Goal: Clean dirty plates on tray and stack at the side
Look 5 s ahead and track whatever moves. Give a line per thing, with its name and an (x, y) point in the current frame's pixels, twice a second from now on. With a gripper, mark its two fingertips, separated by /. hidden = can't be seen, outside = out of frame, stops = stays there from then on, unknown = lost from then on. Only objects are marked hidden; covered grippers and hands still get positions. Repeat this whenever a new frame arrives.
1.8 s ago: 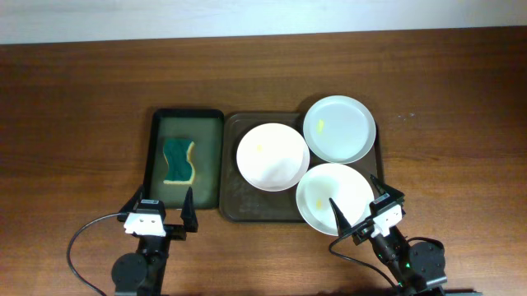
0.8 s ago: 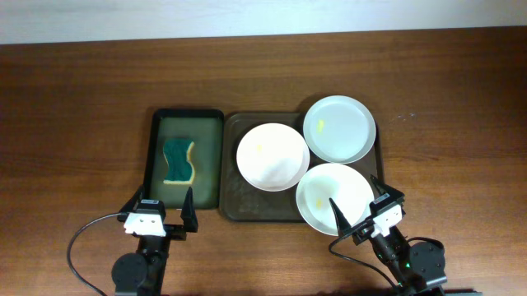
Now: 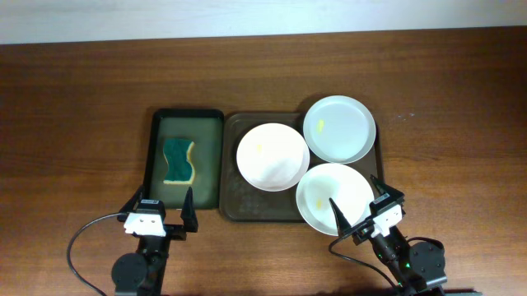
robot's left gripper: (144, 186)/(188, 188) (144, 186)/(188, 188) (144, 186)/(188, 188) (144, 186)/(188, 188) (144, 186)/(188, 188) (144, 186)/(188, 188) (144, 186)/(188, 188) (144, 186)/(188, 188) (148, 186)/(192, 189) (117, 158)/(172, 163) (135, 128)/(183, 127)
robot's right gripper: (331, 199)/(369, 177) (331, 199)/(369, 177) (331, 199)/(369, 177) (331, 199)/(369, 177) (331, 199)/(369, 177) (331, 199)/(369, 177) (331, 199)/(369, 177) (331, 199)/(369, 177) (332, 199)/(369, 177) (348, 189)/(390, 172) (343, 139)/(388, 131)

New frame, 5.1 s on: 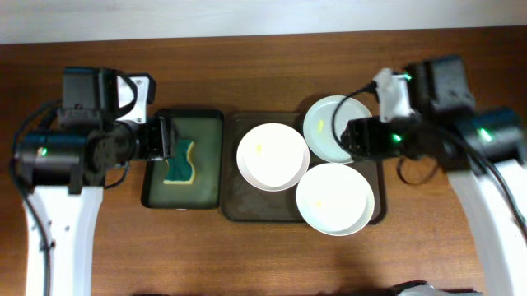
robot's left gripper: (149, 135)/(176, 134) (163, 143)/(187, 141) (159, 142)/(185, 140) (154, 139)/(188, 135) (155, 140)/(186, 136) (158, 140)/(183, 137) (160, 140)/(182, 137) (158, 139)/(184, 136) (166, 155)/(191, 152) (169, 163)/(190, 160) (171, 166)/(188, 164)
robot's right gripper: (343, 139)/(369, 135) (312, 149)/(328, 149) (301, 157)/(315, 157) (300, 164)/(326, 163) (299, 159)/(316, 159) (302, 164)/(313, 164) (303, 159)/(311, 159) (308, 158)/(308, 158) stops

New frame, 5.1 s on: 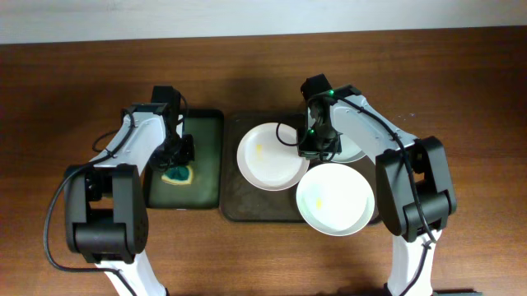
green and yellow sponge: (178, 164) (167, 122) (157, 95) (156, 92) (174, 120) (176, 126) (234, 120) (249, 136) (256, 147) (239, 142) (210, 131)
robot's left gripper: (177, 165)/(183, 165) (170, 137)/(170, 137) (150, 94)/(150, 94) (151, 94)/(151, 94) (172, 122)/(172, 122) (179, 126)/(179, 126) (236, 119)/(236, 119) (255, 139)/(255, 139) (260, 147)/(260, 147) (273, 153)/(273, 153) (274, 149)/(274, 149)

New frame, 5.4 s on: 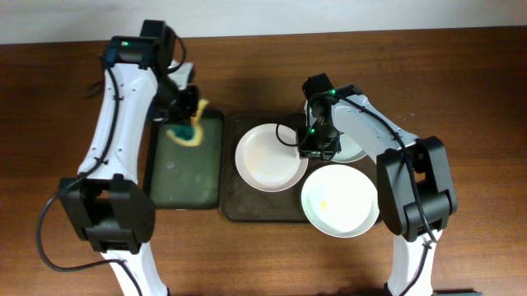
green and yellow sponge: (186, 123) (178, 132) (167, 130) (150, 122) (136, 131) (131, 134) stops
pale pink plate: (271, 158) (268, 148) (254, 136) (221, 116) (187, 91) (177, 86) (218, 92) (355, 91) (420, 141) (424, 156) (421, 157)
robot's left gripper: (191, 122)/(191, 122) (174, 140)/(174, 140) (176, 127)/(176, 127) (145, 128)/(145, 128) (131, 133)/(131, 133) stops
robot's right gripper: (301, 157)/(311, 157) (305, 162)/(305, 162) (299, 130)/(299, 130) (248, 117)/(248, 117) (219, 82)/(219, 82) (210, 75)/(210, 75) (223, 97)/(223, 97) (382, 94)/(382, 94) (469, 166)/(469, 167) (438, 176)/(451, 190) (380, 168)/(399, 176)

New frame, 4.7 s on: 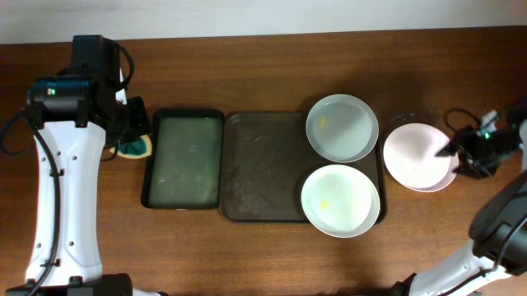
green and yellow sponge: (133, 133) (133, 133) (133, 133) (133, 133) (134, 133) (134, 132) (135, 132) (183, 137) (231, 142) (237, 149) (242, 153)
cream white plate: (340, 201) (340, 201) (340, 201) (340, 201) (320, 193) (294, 183) (268, 173) stops
robot's left gripper: (132, 132)/(132, 132) (132, 132)/(132, 132) (132, 132)/(132, 132) (132, 132)/(132, 132) (132, 132)/(132, 132) (132, 133)/(132, 133) (135, 130)/(135, 130) (201, 132)/(201, 132) (232, 141)/(232, 141) (239, 147)/(239, 147) (244, 152)/(244, 152)
robot's right gripper: (435, 155)/(450, 169) (369, 187)/(386, 192) (374, 199)/(384, 201) (374, 205)/(382, 207) (361, 196)/(361, 196) (305, 182)/(306, 182) (303, 175)/(315, 179) (304, 174)/(314, 175) (303, 177)/(310, 178) (303, 175)/(303, 175) (302, 176)/(305, 176)

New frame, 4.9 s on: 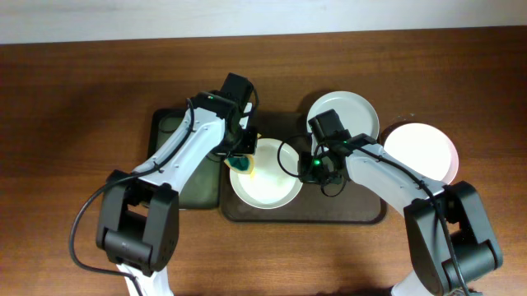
green and yellow sponge: (242, 153) (242, 154) (247, 158) (247, 163) (249, 167) (260, 165) (270, 163) (236, 137) (190, 129) (158, 145) (138, 155)
cream white plate: (266, 173) (266, 173) (266, 173) (266, 174) (266, 175) (267, 176) (268, 177) (268, 178) (268, 169) (267, 154) (266, 145)
robot's left gripper: (244, 152)/(244, 152) (244, 151)/(244, 151) (250, 155)/(250, 155) (247, 161)/(247, 161) (250, 166)/(250, 166) (262, 174)/(262, 174) (282, 180)/(282, 180) (226, 123)/(226, 123) (218, 131)/(218, 131) (151, 123)/(151, 123) (129, 152)/(129, 152)
robot's right gripper: (301, 176)/(305, 176) (303, 177)/(303, 177) (303, 177)/(303, 177) (303, 177)/(303, 177) (303, 177)/(303, 177) (304, 178)/(304, 178) (305, 178)/(306, 178) (302, 179)/(307, 180) (299, 180)/(312, 182) (305, 183)/(305, 183) (293, 122)/(294, 122)

